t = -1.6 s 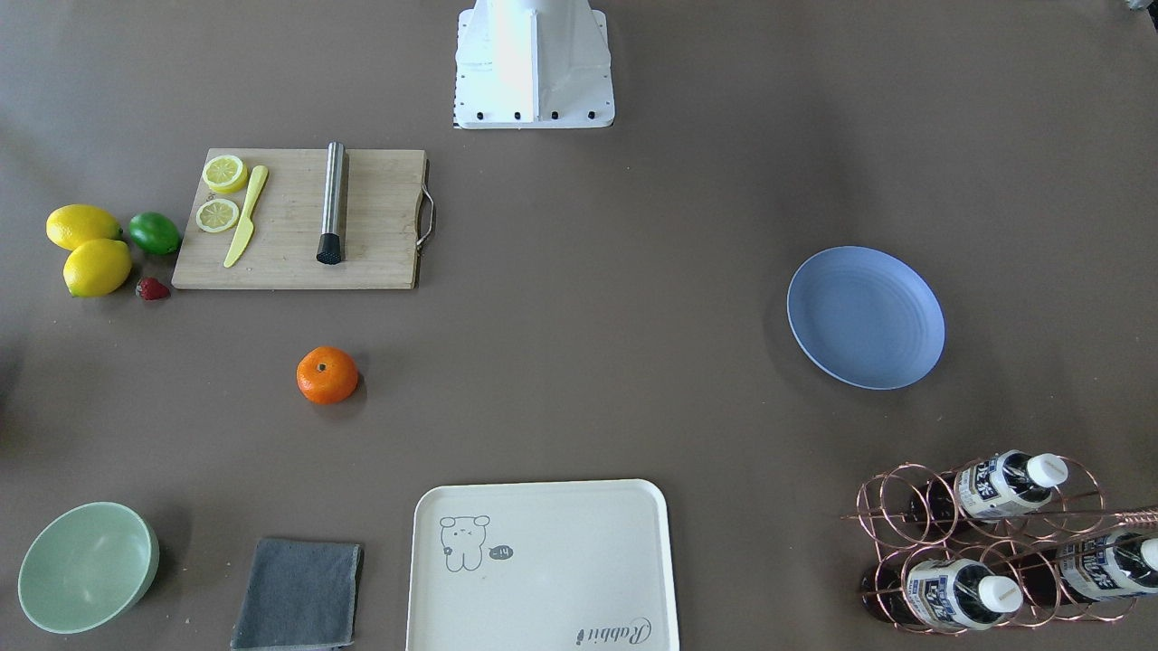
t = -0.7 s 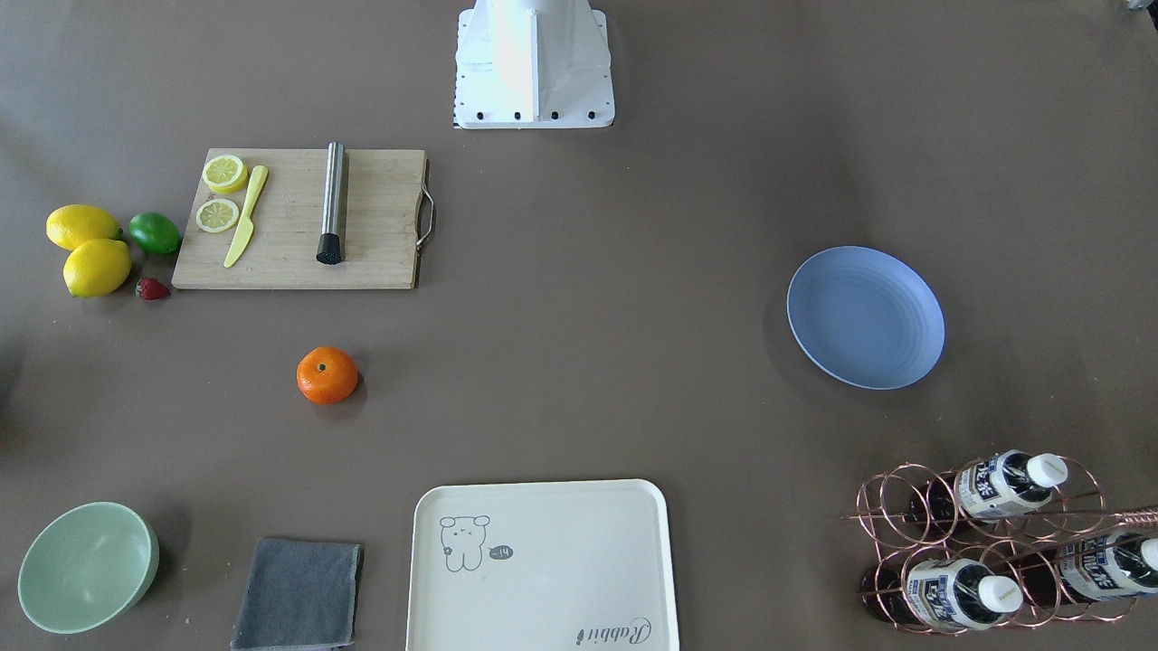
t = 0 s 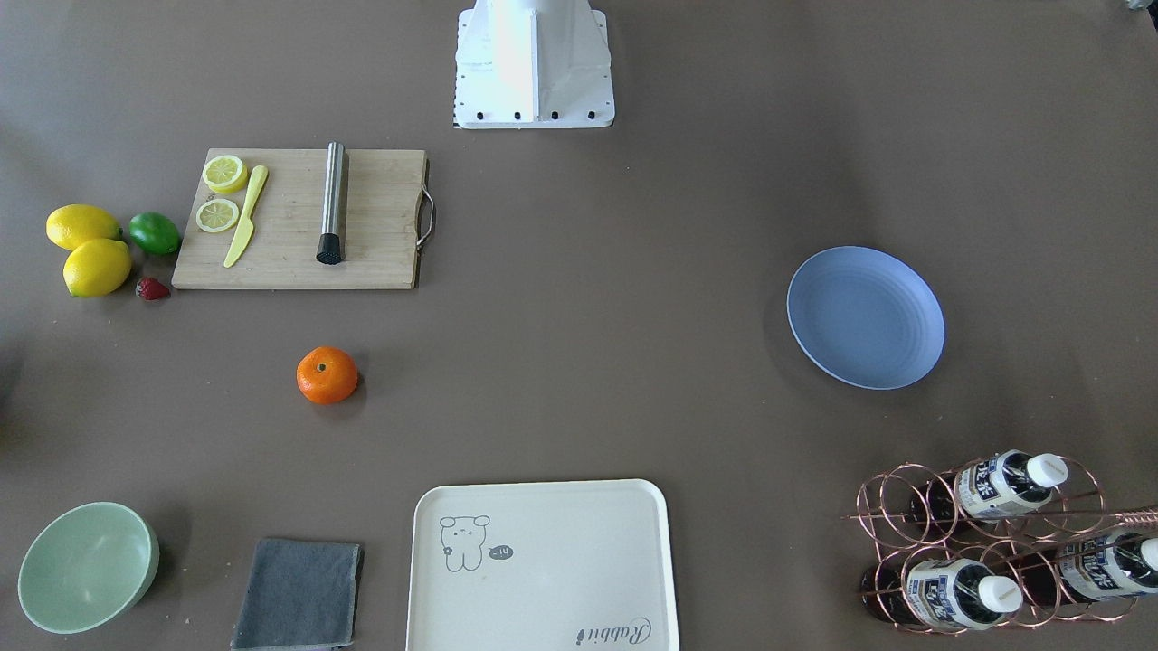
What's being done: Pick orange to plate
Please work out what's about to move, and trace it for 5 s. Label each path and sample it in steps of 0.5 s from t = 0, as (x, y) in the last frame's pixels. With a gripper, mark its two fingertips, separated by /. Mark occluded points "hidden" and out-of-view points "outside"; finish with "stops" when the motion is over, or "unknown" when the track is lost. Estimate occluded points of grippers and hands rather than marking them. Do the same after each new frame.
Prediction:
robot's left gripper: outside outside outside outside outside outside outside outside (1136, 251)/(1078, 242) (1008, 274)/(955, 268) (951, 301)/(905, 298)

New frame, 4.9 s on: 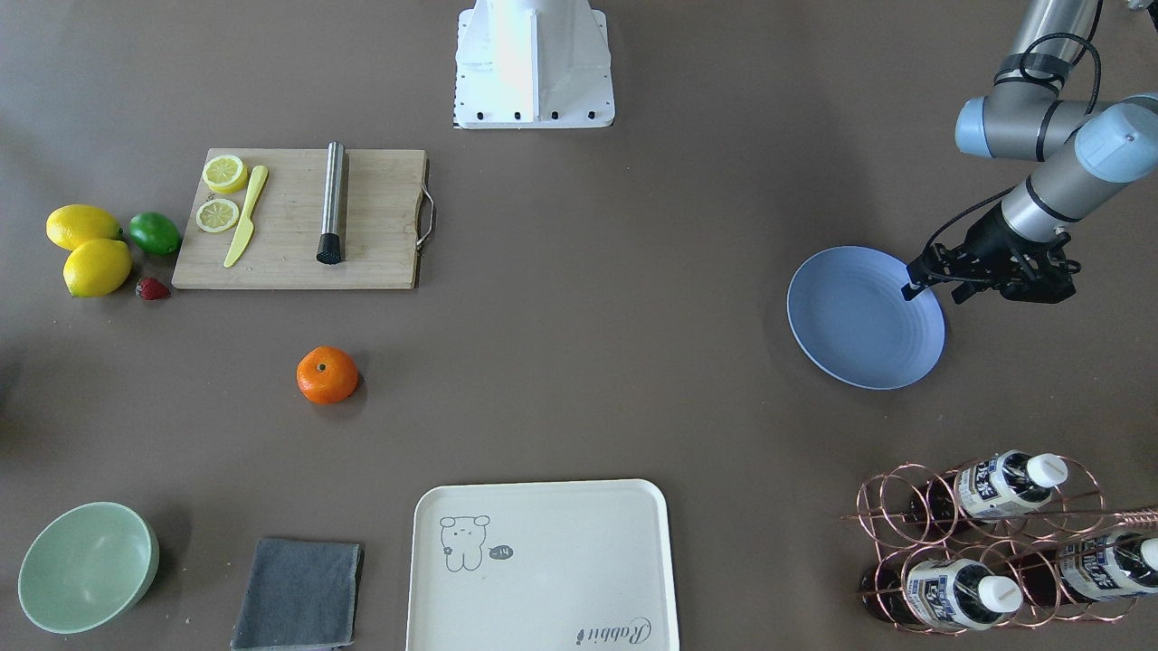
blue plate: (865, 318) (841, 315) (809, 311) (681, 316) (607, 297) (534, 277) (519, 272) stops
orange: (327, 374) (327, 374) (327, 374) (327, 374) (327, 374) (327, 374) (327, 374) (327, 374) (354, 372) (384, 369) (454, 318)
robot's left gripper: (954, 299)/(907, 295) (922, 303)/(906, 302) (882, 305)/(878, 305) (755, 307)/(752, 307) (643, 278)/(640, 278) (598, 263)/(595, 263) (594, 261)/(591, 261) (593, 259)/(590, 259) (593, 258)/(589, 258) (643, 266)/(602, 264) (723, 288)/(670, 282)
robot's right gripper: outside outside outside (47, 286)/outside (221, 321)/(150, 334) (302, 347)/(233, 358) (345, 358)/(277, 366) (357, 371)/(292, 380) (364, 375)/(304, 383) (409, 369)/(356, 376) (511, 298)/(460, 305)

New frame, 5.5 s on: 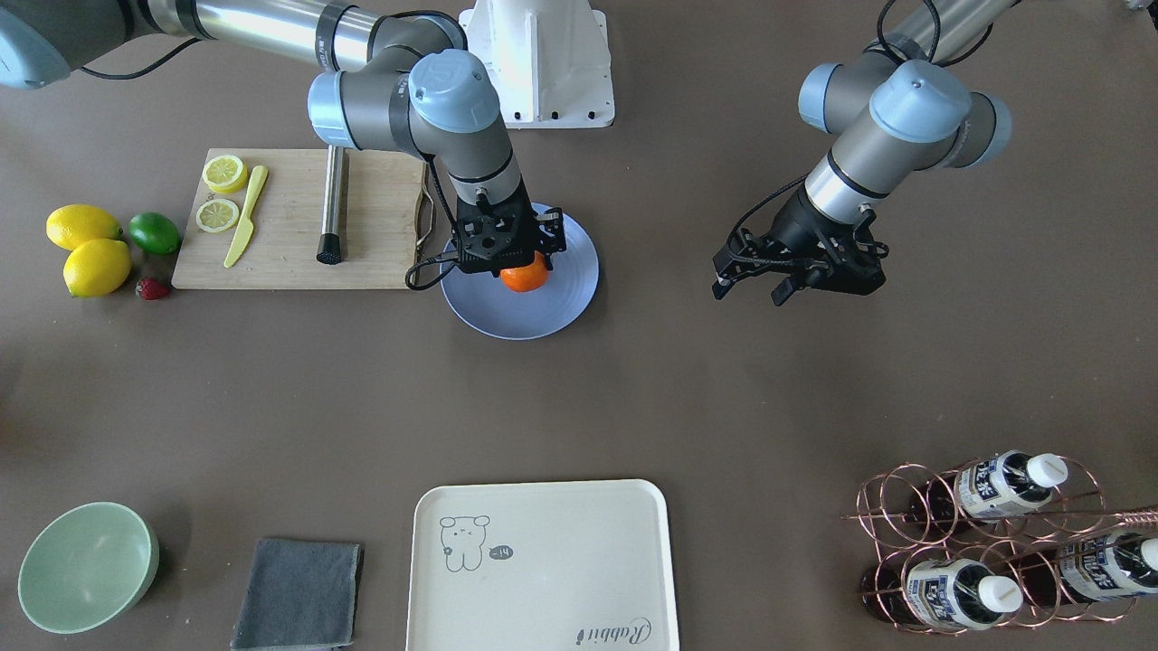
robot's left gripper: (769, 302)/(714, 296) (772, 303)/(717, 297) (772, 303)/(717, 297) (852, 323)/(792, 315) (1063, 312)/(992, 301) outside outside outside stops
robot's right gripper: (548, 268)/(500, 274) (545, 265)/(498, 270) (544, 263)/(493, 269) (512, 253)/(448, 260) (268, 291)/(190, 305) outside outside outside stops

